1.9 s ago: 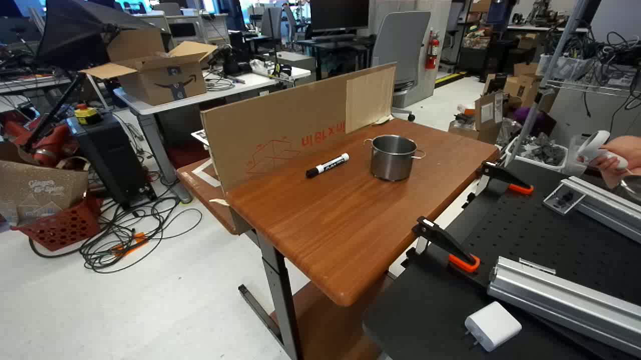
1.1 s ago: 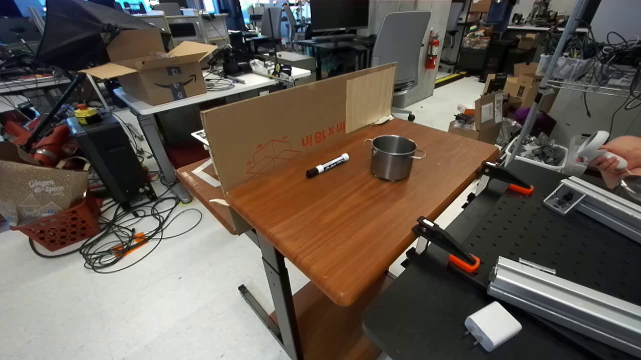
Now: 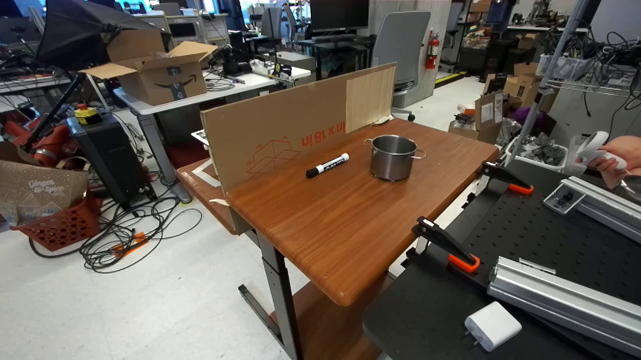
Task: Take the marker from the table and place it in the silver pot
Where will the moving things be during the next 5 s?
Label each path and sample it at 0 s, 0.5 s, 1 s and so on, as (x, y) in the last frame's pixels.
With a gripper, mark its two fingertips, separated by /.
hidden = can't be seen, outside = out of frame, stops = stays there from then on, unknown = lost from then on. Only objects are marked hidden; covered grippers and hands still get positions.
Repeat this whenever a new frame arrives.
gripper: (501, 30)/(497, 23) (501, 30)/(497, 23) (501, 30)/(497, 23) (501, 30)/(497, 23) (497, 30)/(493, 23) (444, 39)/(441, 51) (395, 62)/(399, 85) (359, 82)/(370, 106) (335, 112)/(353, 135) (321, 134)/(343, 155) (318, 151)/(343, 168)

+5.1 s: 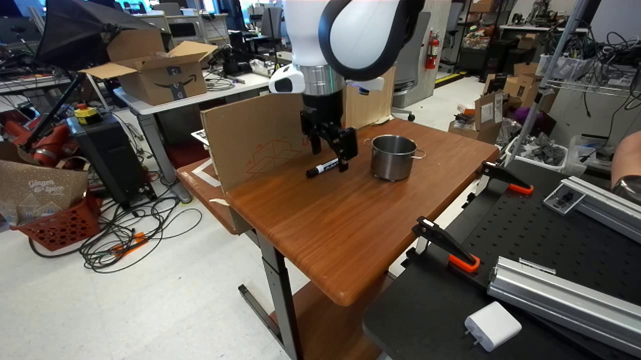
white marker with black cap: (327, 166) (328, 166) (329, 167) (326, 157) (324, 146) (335, 145) (336, 144) (339, 139) (351, 133) (366, 132) (378, 134)
gripper: (318, 154)/(343, 170) (322, 165)/(340, 176) (324, 168)/(329, 171) (318, 164)/(323, 167) (318, 147)/(324, 151) (332, 148)/(338, 152) (329, 144)/(335, 149) (332, 141)/(338, 146) (343, 132)/(349, 137) (363, 134)/(369, 138) (372, 133)/(378, 138)

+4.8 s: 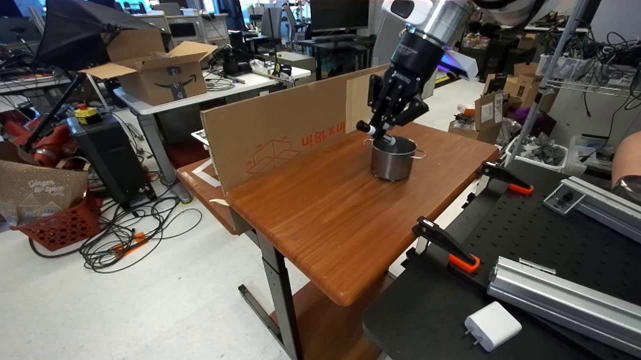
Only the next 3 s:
white marker with black cap: (376, 133) (381, 135) (382, 137) (381, 139) (381, 141) (390, 153) (390, 153)
gripper: (370, 134)/(376, 139) (376, 134)/(381, 139) (386, 139)/(392, 143) (381, 138)/(387, 142) (375, 141)/(381, 145) (369, 138)/(387, 151) (363, 131)/(390, 149)

